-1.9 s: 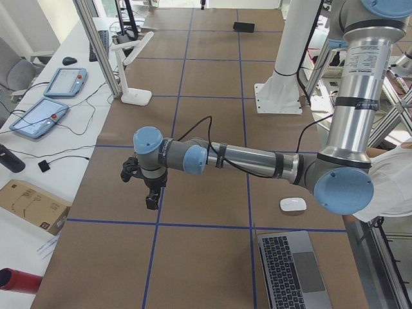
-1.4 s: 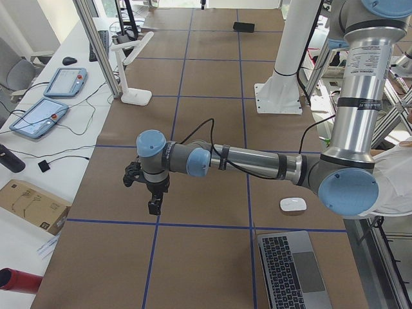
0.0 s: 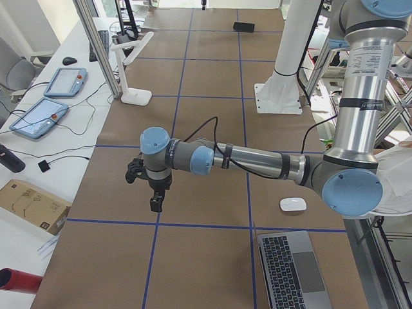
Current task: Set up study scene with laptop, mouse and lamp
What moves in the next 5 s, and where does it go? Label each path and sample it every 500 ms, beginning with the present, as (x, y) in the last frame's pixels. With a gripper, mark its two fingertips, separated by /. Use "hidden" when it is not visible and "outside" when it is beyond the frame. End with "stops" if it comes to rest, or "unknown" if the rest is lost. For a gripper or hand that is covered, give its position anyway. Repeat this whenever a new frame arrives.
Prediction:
grey laptop: (291, 272) (291, 272) (291, 272) (291, 272) (291, 272) (291, 272) (291, 272) (291, 272) (291, 272) (289, 271) (264, 268)
robot's left gripper: (161, 210)/(168, 190) (167, 213)/(173, 193) (179, 217)/(180, 195) (202, 242)/(192, 219) (241, 263)/(219, 243) (262, 264)/(234, 255) (270, 270)/(243, 264) (277, 272)/(250, 268) (280, 271)/(256, 269) (272, 270)/(266, 269) (256, 261)/(255, 260)
robot's right gripper: (204, 11)/(203, 6) (204, 12)/(204, 7) (204, 15)/(203, 10) (202, 18)/(202, 14) (202, 18)/(202, 14) (202, 19)/(201, 15) (205, 19)/(202, 16) (205, 21)/(203, 17) stops

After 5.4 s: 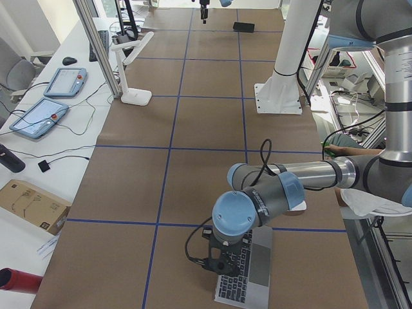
grey laptop: (243, 265) (219, 216) (196, 167) (181, 128) (188, 117) (194, 105) (186, 104) (176, 106) (175, 107) stops
robot's left gripper: (223, 242)/(222, 241) (176, 193)/(175, 192) (159, 134)/(158, 134) (174, 88)/(173, 88) (185, 74)/(184, 74) (175, 73)/(174, 73) (165, 75)/(164, 75) (159, 78)/(158, 78) (157, 80)/(156, 80) stops

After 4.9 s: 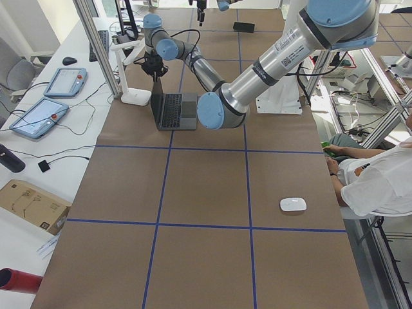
robot's left gripper: (157, 82)/(155, 81) (162, 81)/(153, 79) (175, 90)/(165, 85) (186, 100)/(177, 92) (192, 108)/(184, 95) (192, 107)/(183, 92) (191, 105)/(182, 91) stops
robot's right gripper: (201, 27)/(199, 21) (200, 27)/(199, 21) (202, 26)/(200, 21) (207, 20)/(202, 16) (215, 14)/(208, 11) (225, 15)/(218, 15) (231, 18)/(225, 20) (235, 20)/(229, 23) (237, 21)/(232, 24) stops

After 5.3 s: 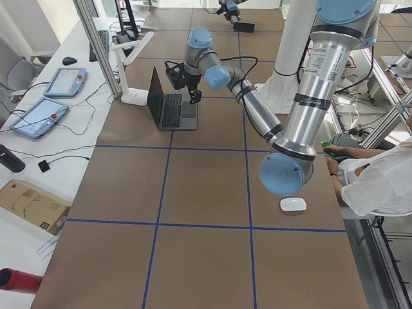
black mouse pad: (244, 27) (244, 27) (244, 27) (245, 27) (245, 27) (242, 28) (233, 30) (224, 32) (217, 33) hidden hidden
robot's right gripper: (241, 21)/(235, 24) (242, 21)/(236, 24) (242, 22)/(237, 24) (243, 23)/(239, 25) (241, 25)/(240, 25) (239, 26)/(239, 26) (235, 28)/(235, 28) (222, 28)/(222, 28) (211, 28)/(211, 28) (200, 30)/(200, 30) (194, 38)/(194, 38)

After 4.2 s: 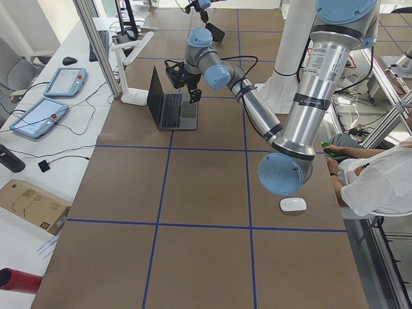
black mouse pad: (214, 33) hidden hidden (194, 57) (193, 62) (193, 68) (193, 72) stops
robot's left gripper: (191, 103)/(182, 88) (191, 104)/(182, 89) (191, 104)/(182, 90) (191, 104)/(182, 90) (191, 104)/(182, 89) (191, 104)/(182, 90) (191, 104)/(182, 90) (191, 104)/(182, 90) (191, 105)/(182, 91) (194, 113)/(185, 99) (205, 142)/(201, 126)
robot's right gripper: (207, 28)/(207, 28) (198, 32)/(198, 32) (191, 41)/(191, 41) (189, 52)/(189, 52) (185, 61)/(185, 61) (183, 65)/(184, 67) (176, 64)/(178, 69) (171, 60)/(174, 65) (176, 49)/(179, 52) (185, 32)/(187, 32) (189, 19)/(188, 16)

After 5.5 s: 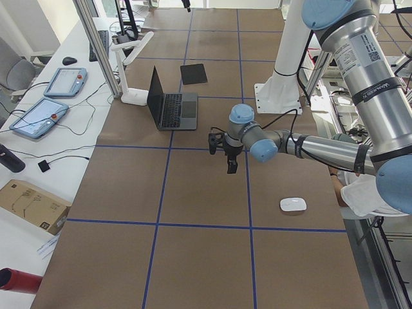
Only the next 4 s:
robot's left gripper: (231, 174)/(229, 157) (241, 184)/(241, 166) (252, 195)/(251, 177) (259, 201)/(256, 183) (268, 203)/(264, 186) (273, 204)/(269, 187) (281, 205)/(276, 188) (287, 209)/(280, 192) (291, 210)/(284, 194)

